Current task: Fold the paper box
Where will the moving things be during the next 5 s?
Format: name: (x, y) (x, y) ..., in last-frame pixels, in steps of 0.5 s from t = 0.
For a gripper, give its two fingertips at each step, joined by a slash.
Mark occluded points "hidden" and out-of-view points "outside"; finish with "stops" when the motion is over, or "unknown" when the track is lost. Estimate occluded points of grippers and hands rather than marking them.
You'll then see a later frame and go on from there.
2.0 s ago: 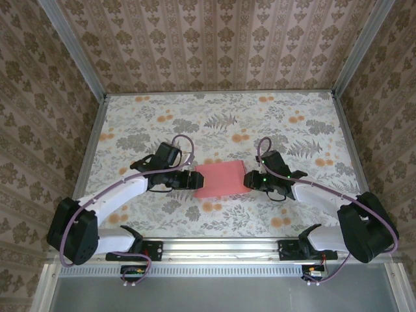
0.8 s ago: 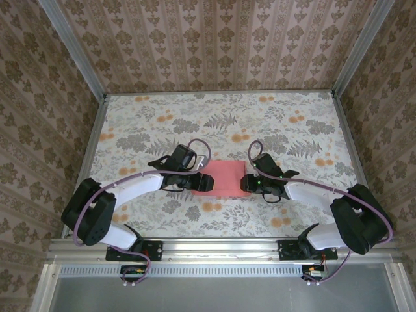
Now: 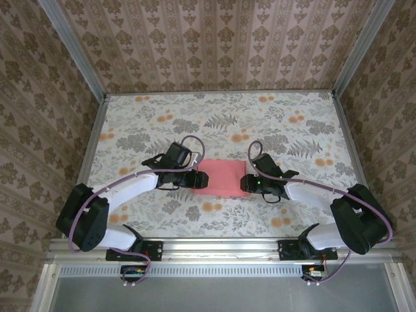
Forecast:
robot's left gripper: (196, 182)/(206, 183) (199, 186)/(210, 187) (200, 181)/(210, 182) (204, 184)/(214, 186) (204, 185)/(214, 186) (197, 171)/(215, 174) (190, 173)/(206, 173) (191, 177)/(208, 175) (192, 180)/(210, 178) (196, 183)/(213, 182) (198, 183)/(215, 182)
robot's right gripper: (242, 185)/(249, 185) (243, 185)/(250, 186) (243, 180)/(249, 180) (235, 183)/(242, 183) (236, 183)/(243, 183) (234, 174)/(253, 176) (236, 171)/(255, 172) (237, 180)/(257, 181) (234, 187)/(253, 191) (232, 186)/(250, 190) (230, 185)/(248, 189)

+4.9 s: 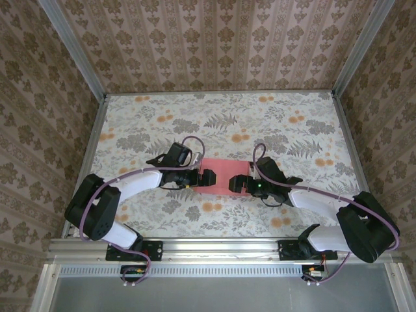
robot's left gripper: (197, 183)/(215, 182) (199, 182)/(215, 181) (198, 174)/(215, 170) (197, 175)/(213, 168) (197, 177)/(212, 167) (197, 176)/(212, 164) (197, 176)/(212, 163) (196, 175)/(211, 162) (196, 175)/(211, 162) stops
robot's right gripper: (230, 186)/(248, 190) (231, 186)/(249, 189) (232, 176)/(251, 179) (233, 173)/(252, 178) (233, 172)/(252, 178) stops

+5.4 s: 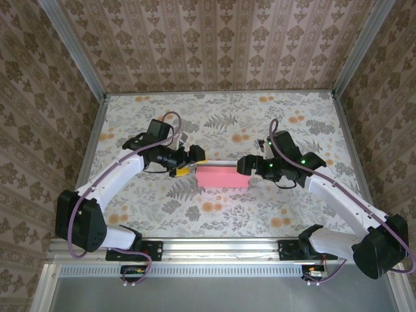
pink paper box: (223, 175) (223, 167) (223, 165) (223, 164) (223, 164) (224, 166) (226, 168) (225, 174) (222, 180) stops
robot's left gripper: (189, 171)/(205, 161) (183, 156)/(199, 157) (178, 157)/(194, 158) (191, 150)/(206, 149) (201, 147)/(215, 145) (203, 149)/(216, 147) (206, 153)/(220, 151) (206, 157)/(220, 157) (193, 163)/(210, 163) (189, 161)/(203, 159) (193, 164)/(202, 162)
robot's right gripper: (239, 169)/(258, 173) (247, 164)/(262, 161) (245, 161)/(260, 158) (240, 156)/(249, 157) (235, 149)/(242, 151) (234, 153)/(241, 154) (235, 155)/(241, 157) (234, 160)/(240, 161) (236, 165)/(245, 166) (250, 161)/(257, 163) (247, 165)/(253, 167)

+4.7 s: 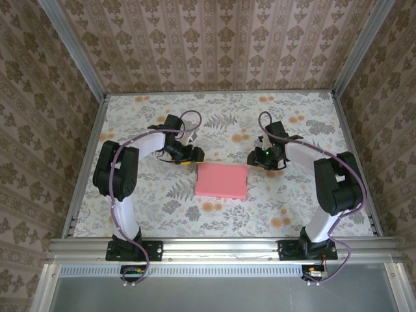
pink paper box: (222, 180) (222, 180) (222, 180) (220, 179) (220, 179) (220, 179) (220, 175) (221, 170) (223, 164) (224, 164) (225, 168)
robot's left gripper: (191, 162)/(202, 161) (195, 165)/(203, 163) (197, 165)/(203, 163) (192, 161)/(200, 158) (194, 160)/(199, 159) (196, 160)/(198, 160) (197, 155)/(197, 155) (197, 143)/(197, 143) (196, 146)/(196, 146) (199, 148)/(199, 148) (199, 154)/(199, 154)
robot's right gripper: (249, 164)/(256, 166) (247, 165)/(253, 167) (247, 164)/(250, 165) (247, 164)/(250, 165) (247, 165)/(250, 166) (247, 165)/(249, 166) (247, 162)/(248, 162) (249, 148)/(249, 148) (246, 150)/(247, 150) (251, 152)/(251, 152) (252, 157)/(256, 156)

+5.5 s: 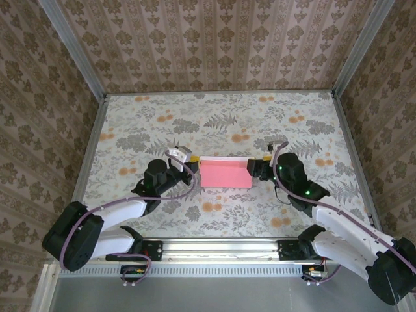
robot's left gripper: (198, 158)/(199, 159) (198, 160)/(199, 160) (195, 158)/(200, 161) (188, 155)/(195, 159) (186, 159)/(191, 162) (194, 158)/(199, 161) (196, 162)/(201, 165) (197, 159)/(201, 162) (197, 159)/(200, 161) stops
robot's right gripper: (250, 160)/(263, 158) (246, 152)/(258, 151) (251, 162)/(259, 162) (256, 164)/(263, 163) (255, 165)/(261, 164) (253, 166)/(258, 165) (254, 166)/(257, 166) (255, 166)/(257, 166) stops

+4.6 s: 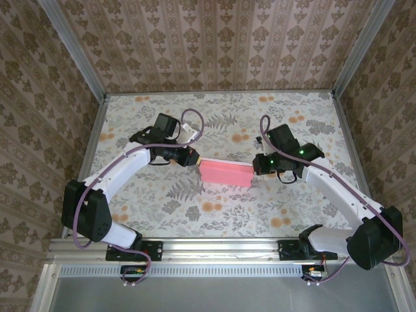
robot's left gripper: (199, 160)/(199, 160) (200, 161)/(200, 161) (201, 164)/(201, 164) (201, 166)/(201, 166) (200, 168)/(200, 168) (200, 168)/(200, 168) (203, 160)/(203, 160) (215, 164)/(215, 164) (215, 168)/(215, 168) stops

